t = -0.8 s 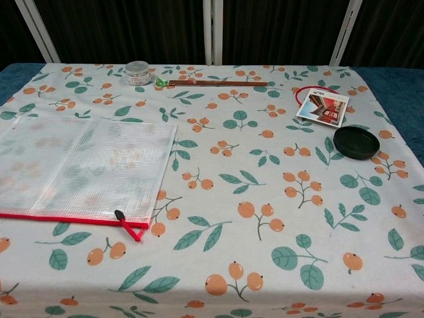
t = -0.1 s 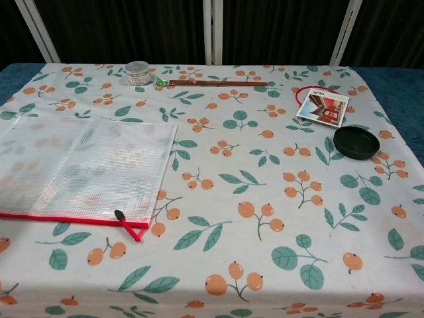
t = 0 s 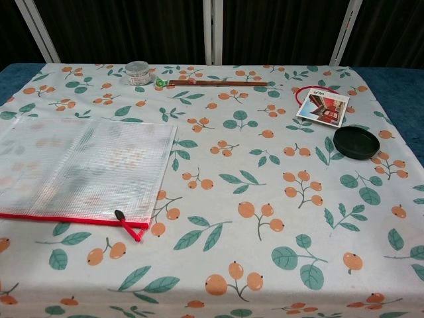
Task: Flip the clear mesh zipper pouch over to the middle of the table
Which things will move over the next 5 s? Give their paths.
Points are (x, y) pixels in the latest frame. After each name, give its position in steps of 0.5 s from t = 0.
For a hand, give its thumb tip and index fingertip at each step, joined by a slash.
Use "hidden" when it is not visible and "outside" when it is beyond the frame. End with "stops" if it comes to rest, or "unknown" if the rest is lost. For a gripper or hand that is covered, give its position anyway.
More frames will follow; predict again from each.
clear mesh pouch with red zipper: (69, 170) (69, 170) (69, 170) (69, 170) (69, 170) (68, 168) (64, 159) (59, 149) (58, 146) stops
left robot hand: outside (110, 237)/(132, 213) (118, 240)/(135, 219) (128, 239)/(135, 226) (128, 230)/(129, 222) (118, 206)/(117, 199) (97, 153)/(94, 146) (84, 110)/(77, 103) (75, 93)/(67, 85) (68, 84)/(60, 77) (56, 78)/(47, 71)
right robot hand: outside outside outside outside outside outside outside (227, 109)/(177, 60) (144, 120)/(108, 90) (112, 119)/(91, 101) (90, 109)/(85, 99)

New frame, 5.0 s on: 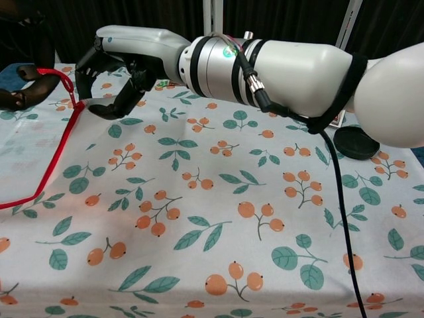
clear mesh pouch with red zipper: (60, 145) (68, 124) (78, 114) (96, 98) (122, 85) (168, 82) (225, 84) (241, 100) (244, 142) (247, 165) (248, 166)
left robot hand: (56, 78)/(47, 71) (37, 74)/(24, 67) (39, 86)/(24, 79) (47, 118)/(36, 113) (56, 150)/(47, 144) (66, 174)/(58, 169) (78, 181)/(71, 177) (70, 183)/(67, 171) (49, 162)/(59, 108) outside outside
right robot hand: (90, 109)/(85, 99) (89, 63)/(83, 49) (89, 34)/(85, 21) (107, 14)/(102, 8) (140, 0)/(135, 0) (211, 0)/(205, 0) (290, 2)/(284, 0) (320, 16)/(304, 14) (344, 123)/(295, 78) outside outside

